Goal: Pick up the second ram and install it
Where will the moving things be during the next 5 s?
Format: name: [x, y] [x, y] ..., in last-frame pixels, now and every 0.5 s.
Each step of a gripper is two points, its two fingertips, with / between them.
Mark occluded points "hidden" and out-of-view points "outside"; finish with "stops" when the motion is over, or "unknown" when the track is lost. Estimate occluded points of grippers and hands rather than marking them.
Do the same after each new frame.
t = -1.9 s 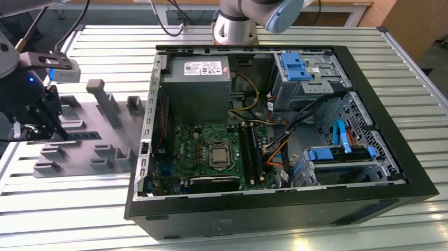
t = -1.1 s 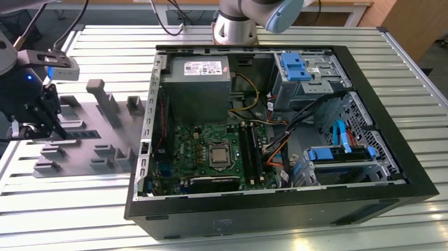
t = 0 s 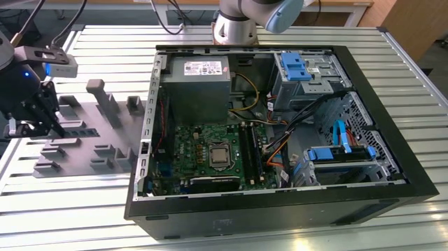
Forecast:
blue RAM stick: [62, 134] [61, 132] [60, 131] [59, 130] [59, 130] [58, 129] [58, 128] [57, 127] [56, 127] stops
gripper: [62, 138]/[62, 140] [61, 137]/[61, 139] [61, 136]/[60, 138] [60, 136]/[59, 137] [59, 135]/[58, 137] [58, 134]/[58, 136] [58, 133]/[57, 135] [57, 133]/[56, 134] [56, 132]/[55, 134] stops

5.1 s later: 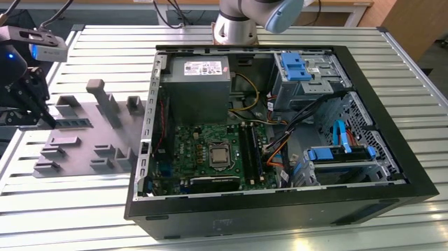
blue RAM stick: [53, 124] [52, 123] [50, 122] [48, 120] [46, 118] [44, 116] [42, 114] [40, 112] [37, 110] [34, 107] [31, 104]
gripper: [54, 130]/[53, 131] [53, 128]/[52, 130] [51, 127]/[51, 129] [50, 126]/[49, 128] [49, 124]/[48, 126] [47, 122]/[46, 124] [45, 120]/[44, 122] [43, 118]/[42, 120] [41, 116]/[40, 118] [38, 113]/[37, 115] [35, 111]/[34, 112]

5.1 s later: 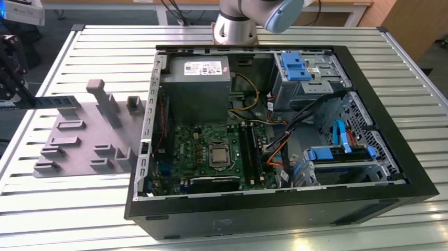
blue RAM stick: [30, 103] [28, 100] [25, 97] [24, 96] [24, 95] [24, 95] [21, 92] [15, 85] stops
gripper: [35, 110]/[34, 112] [32, 107]/[31, 109] [29, 104]/[28, 106] [28, 103]/[27, 104] [28, 102]/[26, 104] [29, 102]/[28, 104] [27, 100]/[26, 102] [21, 94]/[20, 96] stops

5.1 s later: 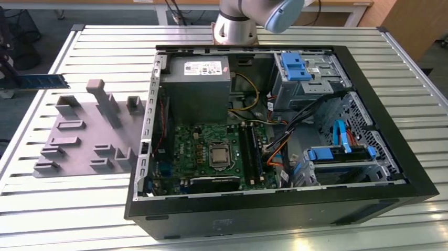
blue RAM stick: [17, 82] [20, 82] [23, 82] [25, 82] [28, 82] [32, 82] [35, 82] [38, 82] [42, 82] [46, 82] [51, 81]
gripper: [22, 91]/[20, 93] [25, 91]/[23, 93] [27, 91]/[26, 93] [30, 91]/[29, 93] [33, 91]/[32, 93] [36, 91]/[35, 93] [39, 91]/[38, 92] [42, 90]/[41, 92] [46, 90]/[45, 92] [51, 90]/[50, 92] [55, 90]/[54, 92]

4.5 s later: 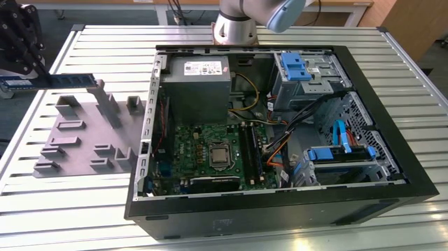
blue RAM stick: [46, 82] [51, 81] [57, 81] [62, 81] [68, 81] [74, 81] [79, 81] [85, 81] [91, 80] [99, 80] [106, 80]
gripper: [51, 90]/[50, 92] [55, 90]/[54, 92] [60, 90]/[59, 92] [65, 90]/[64, 92] [70, 90]/[70, 92] [76, 90]/[75, 91] [81, 89]/[81, 91] [86, 89]/[86, 91] [93, 89]/[92, 91] [99, 89]/[98, 91] [107, 89]/[106, 91]

